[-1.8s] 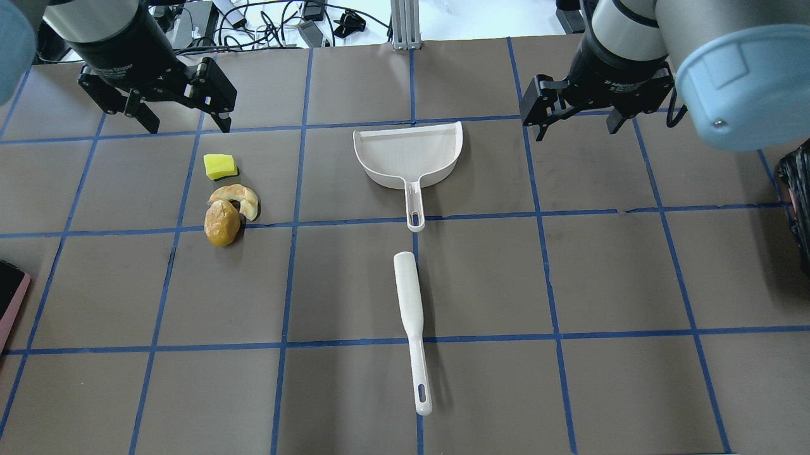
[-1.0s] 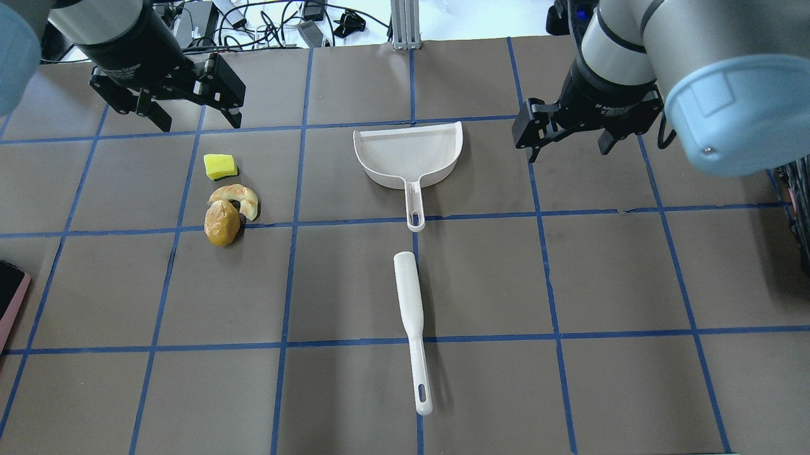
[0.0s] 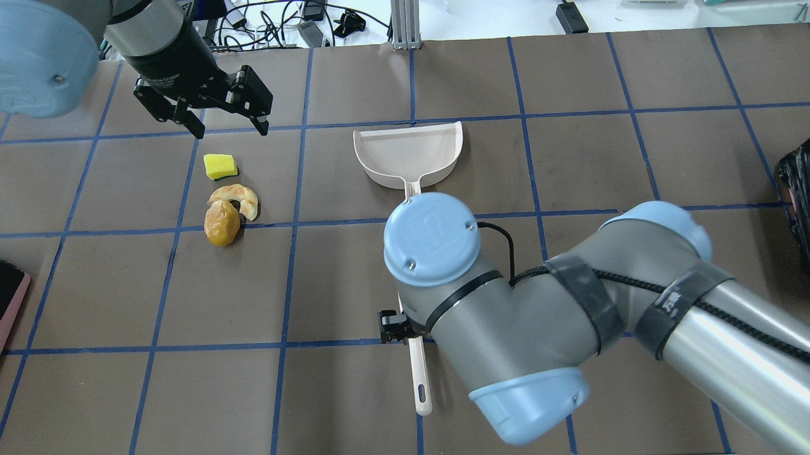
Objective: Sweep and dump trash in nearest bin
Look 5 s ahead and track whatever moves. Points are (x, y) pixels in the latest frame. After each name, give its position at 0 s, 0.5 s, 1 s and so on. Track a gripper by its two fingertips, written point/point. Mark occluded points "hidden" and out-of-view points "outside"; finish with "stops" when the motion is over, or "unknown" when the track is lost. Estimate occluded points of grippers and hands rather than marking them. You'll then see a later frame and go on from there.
white hand brush: (413, 327) (413, 327) (413, 327) (413, 327) (413, 327) (409, 329) (406, 329) (412, 328) (422, 326) (430, 325) (431, 322)
robot's left gripper: (209, 137)/(267, 133) (265, 134)/(322, 132) (319, 144)/(373, 141) (361, 161)/(410, 158) (400, 192)/(448, 189) (400, 217)/(447, 215) (397, 216)/(443, 214) (399, 220)/(442, 217) (410, 222)/(436, 220) (425, 222)/(430, 221) (423, 220)/(435, 219)
robot's right gripper: (410, 333)/(469, 323) (386, 365)/(440, 355) (395, 382)/(444, 371) (397, 383)/(441, 373) (405, 389)/(442, 379) (414, 389)/(434, 383) (416, 387)/(431, 383) (422, 392)/(438, 390) (424, 393)/(440, 394) (423, 389)/(439, 390) (423, 386)/(439, 387)

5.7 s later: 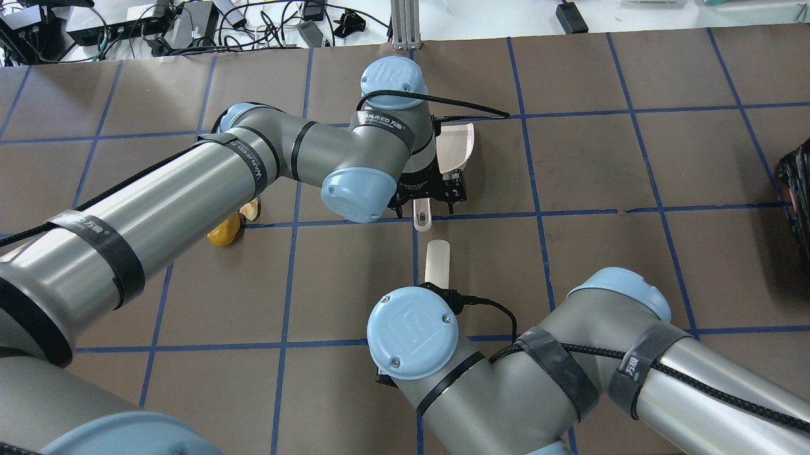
white dustpan: (419, 161) (421, 160) (425, 156) (394, 119) (339, 89) (218, 85) (155, 144) (134, 185) (139, 194) (142, 192) (147, 193)
white hand brush: (432, 318) (431, 317) (430, 316) (430, 316) (425, 310) (396, 278) (360, 243) (325, 232) (276, 239) (238, 247) (223, 254)
robot's left gripper: (406, 216)/(452, 212) (416, 220)/(444, 217) (427, 214)/(444, 211) (394, 180)/(410, 177) (271, 136)/(288, 136) (116, 155)/(128, 160) (41, 180)/(43, 193) (48, 189)/(45, 203) (57, 188)/(53, 201) (63, 187)/(58, 200) (71, 188)/(66, 201)
robot's right gripper: (422, 382)/(438, 384) (422, 381)/(438, 382) (421, 380)/(437, 382) (421, 380)/(437, 381) (406, 361)/(422, 362) (373, 321)/(389, 323) (337, 277)/(351, 280) (306, 282)/(319, 287) (254, 299)/(266, 305) (222, 298)/(234, 305) (205, 289)/(217, 297)

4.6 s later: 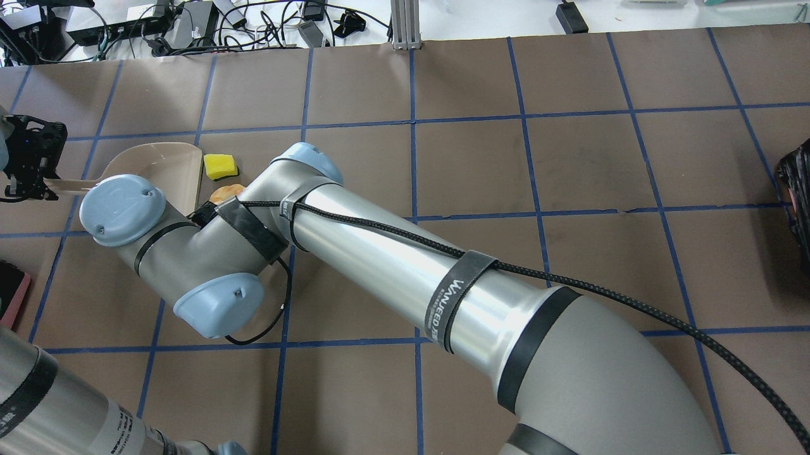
white hand brush: (232, 249) (221, 256) (214, 264) (207, 268) (204, 272) (201, 277) (200, 279) (200, 268) (200, 244) (198, 231) (191, 222)
yellow sponge piece: (220, 166) (220, 166) (220, 166) (220, 166) (221, 166) (221, 166) (221, 166) (221, 165) (220, 163) (213, 155) (189, 154)
curved croissant: (234, 200) hidden hidden hidden hidden hidden hidden hidden hidden (211, 178) (194, 177)
robot's right gripper: (217, 295)/(229, 302) (204, 288)/(215, 296) (191, 286)/(201, 295) (182, 289)/(192, 298) (170, 299)/(180, 308) (163, 304)/(173, 313) (160, 307)/(170, 316) (157, 299)/(168, 307) (159, 271)/(170, 280) (159, 264)/(172, 271) (162, 266)/(176, 270)

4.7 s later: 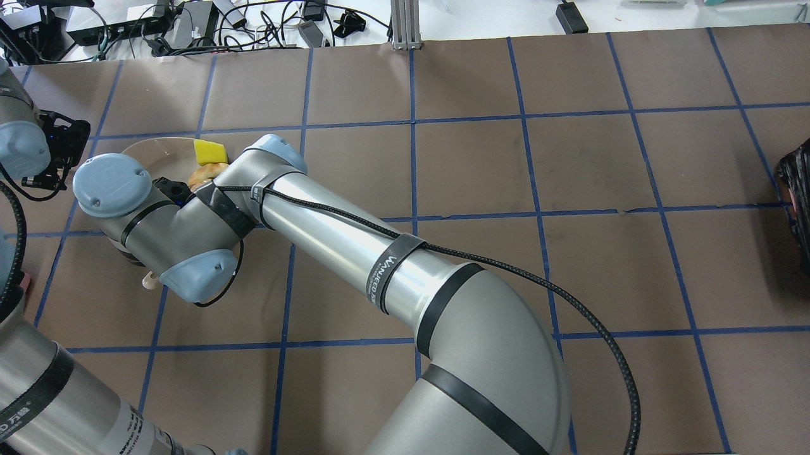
white dustpan: (149, 187) (149, 187) (149, 187) (149, 187) (149, 187) (151, 188) (148, 186) (64, 192) (7, 209) hidden hidden
white hand brush: (197, 225) (186, 220) (181, 215) (195, 207) (224, 192) (286, 200) (362, 245) (406, 282) (415, 299) (418, 310) (419, 312)
yellow sponge piece: (210, 152) (173, 155) (148, 158) hidden (142, 159) (144, 159) (141, 157) (58, 159) hidden hidden hidden
curved croissant: (211, 178) (181, 177) (161, 176) hidden (165, 177) (167, 177) (166, 174) (89, 176) hidden hidden hidden
golden-brown bread roll: hidden hidden hidden hidden (159, 196) (162, 196) (159, 195) (76, 201) hidden hidden hidden
robot's left gripper: (73, 177)/(68, 189) (73, 176)/(68, 189) (73, 177)/(68, 190) (74, 177)/(69, 190) (74, 177)/(69, 190) (77, 179)/(72, 192) (66, 180)/(60, 193) outside outside outside outside
robot's right gripper: (160, 265)/(173, 271) (165, 267)/(180, 269) (179, 261)/(193, 259) (198, 262)/(213, 258) (215, 240)/(230, 239) (284, 254)/(299, 254) (373, 312)/(389, 311) (402, 338)/(418, 337) (412, 357)/(428, 356) (415, 365)/(431, 364) (416, 369)/(432, 368)

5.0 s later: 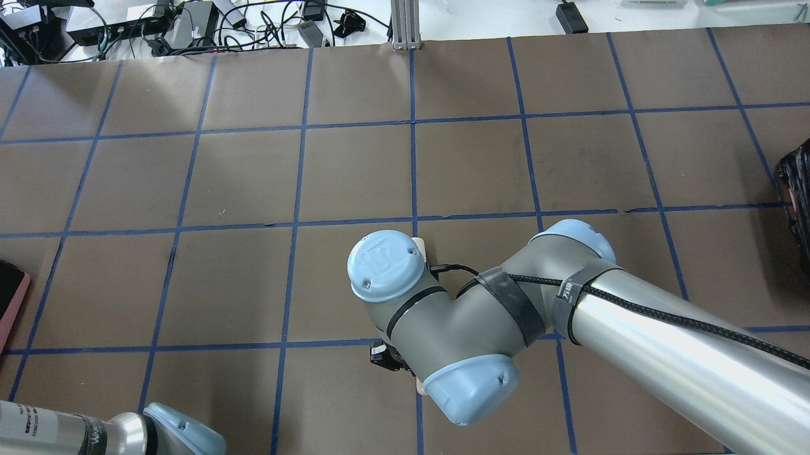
robot's right gripper: (416, 369)/(432, 368) (400, 368)/(446, 364) (382, 327)/(437, 322) (367, 264)/(429, 260) (375, 245)/(441, 237) (470, 185)/(539, 172) (553, 147)/(625, 135) (562, 137)/(635, 128) stops

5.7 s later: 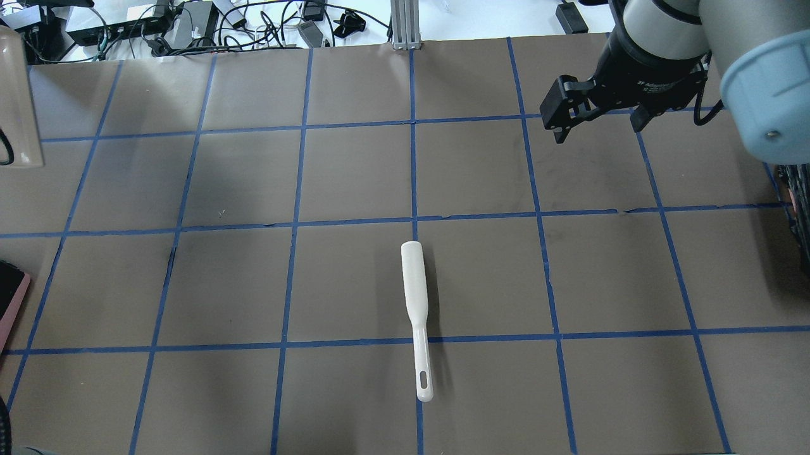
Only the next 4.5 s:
white dustpan: (4, 101) (76, 88) (148, 75) (220, 63) (288, 101) (349, 123) (390, 134) (408, 137) (408, 143) (406, 147)
robot's left gripper: outside outside (53, 90)/(70, 106) (157, 126)/(176, 136) (250, 174)/(270, 176) (322, 200)/(341, 200) (365, 202)/(383, 201) (389, 199)/(406, 198) (397, 203)/(413, 202) (395, 206)/(412, 205)

